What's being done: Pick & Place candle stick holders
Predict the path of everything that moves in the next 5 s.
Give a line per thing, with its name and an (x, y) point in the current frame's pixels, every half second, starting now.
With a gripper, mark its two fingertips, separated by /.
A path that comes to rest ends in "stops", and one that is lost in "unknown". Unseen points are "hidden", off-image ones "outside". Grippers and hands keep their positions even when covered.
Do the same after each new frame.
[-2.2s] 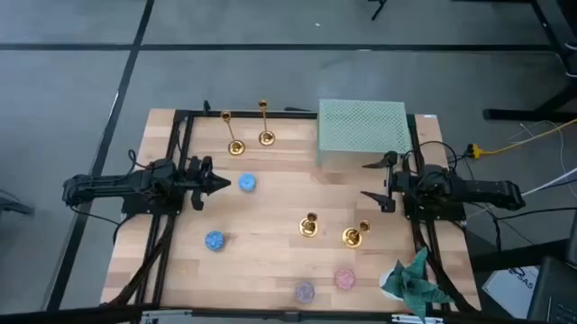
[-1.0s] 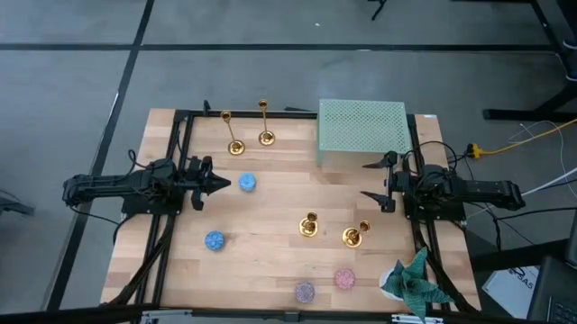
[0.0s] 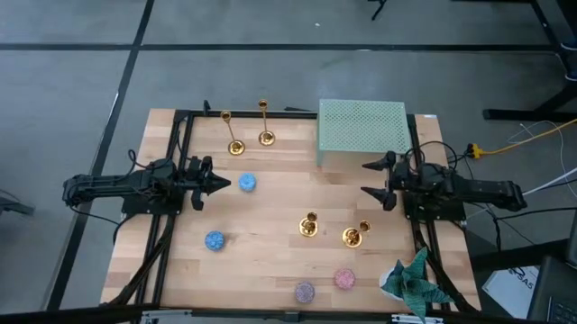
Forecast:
gold candlestick holder: (356, 234) (356, 234) (356, 234) (356, 234) (356, 234) (356, 234) (356, 234) (356, 234) (356, 228) (358, 203) (362, 161)
robot's right gripper: (361, 187)/(363, 166) (358, 192)/(357, 168) (357, 214)/(351, 191) (367, 238)/(357, 213) (367, 242)/(358, 217) (360, 240)/(355, 218) (360, 238)/(356, 225) (358, 233)/(357, 229) (356, 229)/(356, 228) (362, 199)/(362, 199) (365, 152)/(365, 151)

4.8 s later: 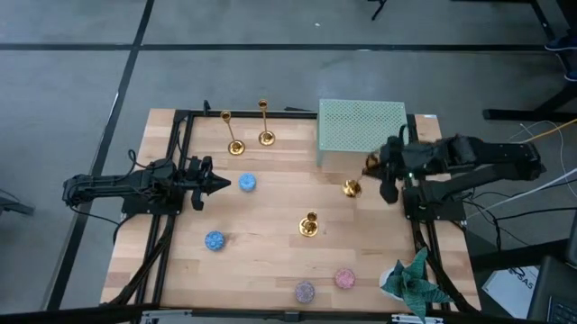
gold candlestick holder: (360, 177) (372, 134) (396, 105) (395, 98) (395, 102) (404, 100) stops
robot's right gripper: (363, 170)/(363, 170) (374, 124)/(375, 124) (401, 98)/(401, 98) (394, 94)/(394, 94) (398, 99)/(398, 99) (408, 99)/(408, 99) (409, 96)/(410, 96) (405, 97)/(409, 98) (395, 102)/(407, 104) (387, 127)/(399, 129) (381, 156)/(389, 151)

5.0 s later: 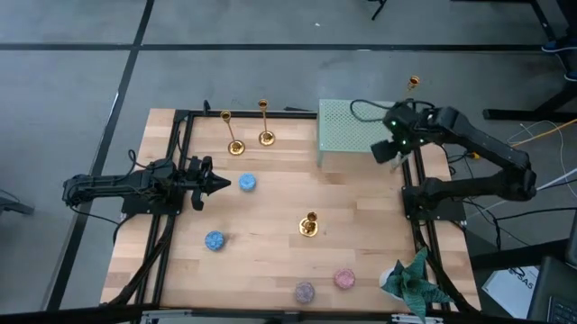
gold candlestick holder: (309, 225) (309, 225) (309, 225) (309, 225) (309, 225) (308, 222) (303, 206) (298, 190) (303, 176) (312, 137) (334, 110)
robot's right gripper: (382, 155)/(390, 150) (365, 182)/(368, 173) (342, 206)/(340, 195) (321, 218)/(318, 208) (313, 228)/(309, 217) (306, 227)/(304, 222) (301, 213)/(301, 211) (293, 188)/(293, 186) (299, 172)/(299, 170) (307, 132)/(308, 130) (332, 103)/(333, 102)

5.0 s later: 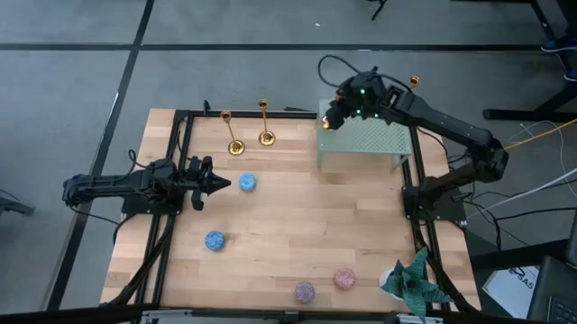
gold candlestick holder: (334, 110) (361, 101) (371, 101) (379, 102) stops
robot's right gripper: (332, 103)/(333, 102) (360, 94)/(361, 93) (370, 94)/(371, 94) (383, 94)/(384, 94) (380, 93)/(382, 93) (372, 97)/(382, 96) (372, 104)/(383, 103) (366, 124)/(376, 121) (350, 169)/(355, 161) (347, 217)/(346, 206) (341, 243)/(342, 225)

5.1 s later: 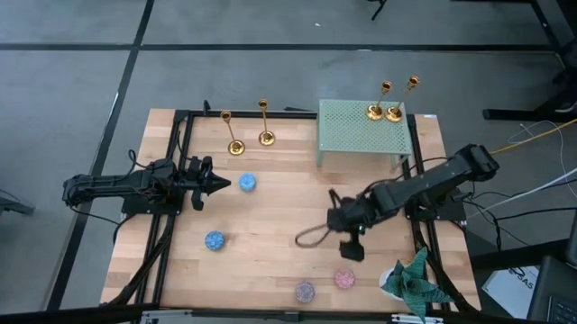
pink round candle tin: (344, 279) hidden hidden hidden hidden hidden hidden (346, 196) (350, 171) hidden hidden
robot's right gripper: (340, 251)/(341, 231) (346, 282)/(348, 258) (344, 288)/(344, 263) (345, 291)/(345, 266) (344, 287)/(345, 269) (346, 275)/(348, 257) (340, 248)/(346, 231) (341, 212)/(348, 198) (343, 182)/(352, 170) (351, 156)/(364, 148) (373, 141)/(388, 138)

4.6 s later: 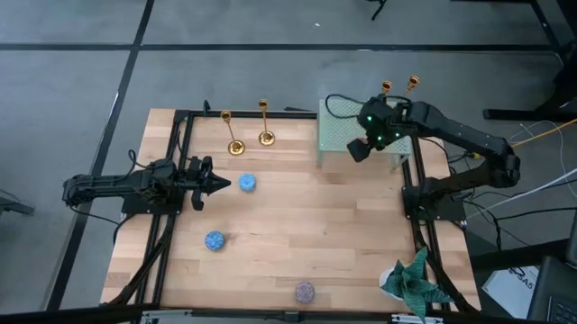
robot's right gripper: (353, 152)/(366, 145) (379, 139)/(395, 137) (390, 137)/(407, 136) (388, 137)/(407, 136) (388, 137)/(407, 136) (385, 137)/(405, 135) (381, 133)/(403, 130) (371, 146)/(391, 139) (351, 177)/(364, 159) (315, 213)/(317, 189) (306, 259)/(302, 235)

